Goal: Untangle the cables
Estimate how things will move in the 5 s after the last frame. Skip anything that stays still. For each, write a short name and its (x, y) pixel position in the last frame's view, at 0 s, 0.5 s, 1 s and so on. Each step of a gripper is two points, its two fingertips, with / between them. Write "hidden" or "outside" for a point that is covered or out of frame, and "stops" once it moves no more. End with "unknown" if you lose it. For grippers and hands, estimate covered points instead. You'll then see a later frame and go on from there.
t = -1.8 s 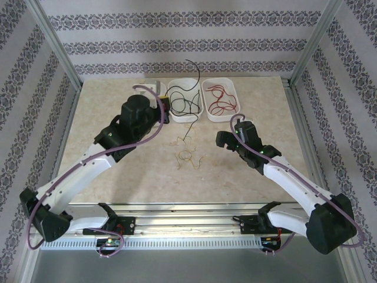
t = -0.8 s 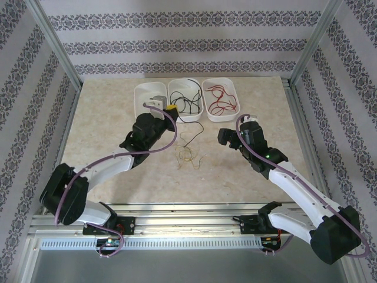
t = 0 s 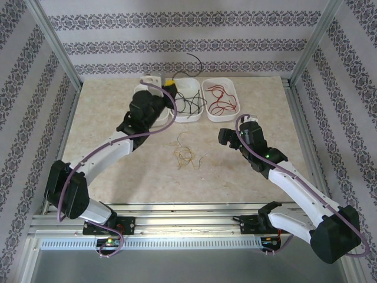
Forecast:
black cable: (190, 87) (183, 71) (187, 83) (185, 96) (187, 100) (187, 103) stops
robot's left gripper: (173, 82)/(173, 82) (169, 59)/(169, 59) (173, 79)/(173, 79) (167, 98)/(167, 98) (173, 101)/(173, 101) (170, 103)/(178, 106) (173, 92)/(182, 95) (162, 100)/(177, 105) (157, 147)/(174, 147) (171, 151)/(181, 151) (177, 147)/(185, 147)

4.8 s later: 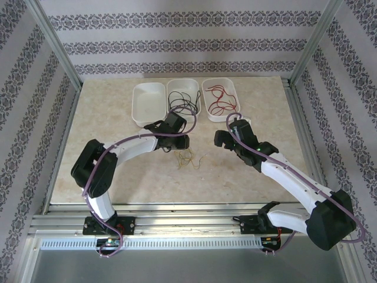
thin yellow cable: (183, 149) (185, 148) (190, 140) (193, 108) (170, 83) (155, 78) (152, 84) (150, 96) (147, 104) stops
robot's left gripper: (178, 144)/(185, 144) (181, 146)/(183, 146) (194, 125)/(194, 125) (189, 96)/(189, 96) (157, 73)/(157, 73) (149, 72)/(149, 72) (143, 70)/(143, 70) (143, 79)/(143, 79) (143, 100)/(143, 100) (138, 99)/(148, 98) (143, 107)/(163, 106)
robot's right gripper: (220, 136)/(241, 139) (219, 136)/(240, 139) (219, 136)/(240, 139) (218, 134)/(239, 138) (218, 134)/(239, 138) (221, 118)/(240, 124) (224, 120)/(244, 127) (221, 123)/(241, 129) stops

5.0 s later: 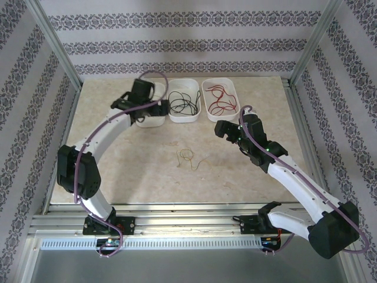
thin yellow cable: (191, 159) (191, 159) (191, 159) (191, 159) (191, 159) (187, 154) (173, 135) (159, 115) (148, 100) (147, 105) (147, 107)
robot's left gripper: (143, 107)/(164, 107) (167, 140)/(186, 143) (169, 155)/(188, 157) (175, 156)/(191, 158) (179, 155)/(188, 157) (182, 152)/(182, 152) (170, 119)/(170, 119) (147, 84)/(147, 84) (143, 84)/(143, 84) (134, 94)/(146, 95) (129, 94)/(149, 93)
robot's right gripper: (220, 125)/(239, 131) (222, 126)/(241, 133) (223, 129)/(243, 136) (223, 129)/(243, 136) (224, 130)/(243, 137) (226, 130)/(245, 137) (227, 129)/(247, 136) (227, 129)/(247, 136) (227, 127)/(247, 134) (225, 118)/(239, 121) (207, 105)/(217, 106)

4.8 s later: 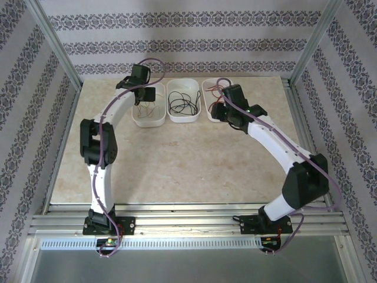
robot's left gripper: (135, 95)/(149, 95) (129, 108)/(149, 105) (129, 114)/(149, 110) stops
robot's right gripper: (216, 111)/(227, 113) (195, 98)/(204, 98) (195, 97)/(203, 97) (194, 100)/(194, 100) (184, 106)/(184, 106) (184, 107)/(184, 107) (182, 108)/(185, 107) (181, 96)/(189, 94) (217, 94)/(225, 94) (231, 103)/(238, 103) (232, 102)/(234, 102)

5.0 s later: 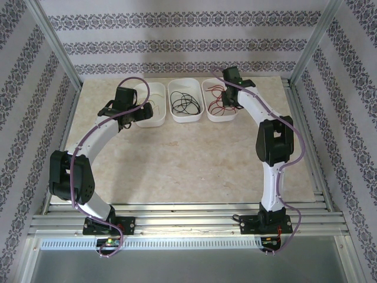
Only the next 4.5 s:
robot's left gripper: (127, 115)/(147, 111) (127, 115)/(147, 111) (127, 115)/(147, 111) (127, 115)/(147, 111) (127, 115)/(147, 111) (117, 114)/(138, 109) (100, 134)/(122, 130) (104, 136)/(125, 134) (115, 133)/(135, 134) (114, 130)/(134, 132)
robot's right gripper: (232, 102)/(234, 102) (224, 100)/(225, 100) (218, 107)/(219, 107) (216, 109)/(219, 109) (219, 90)/(225, 90) (228, 100)/(238, 100) (258, 129)/(279, 137) (261, 131)/(282, 138) (254, 127)/(275, 132) (244, 127)/(264, 128)

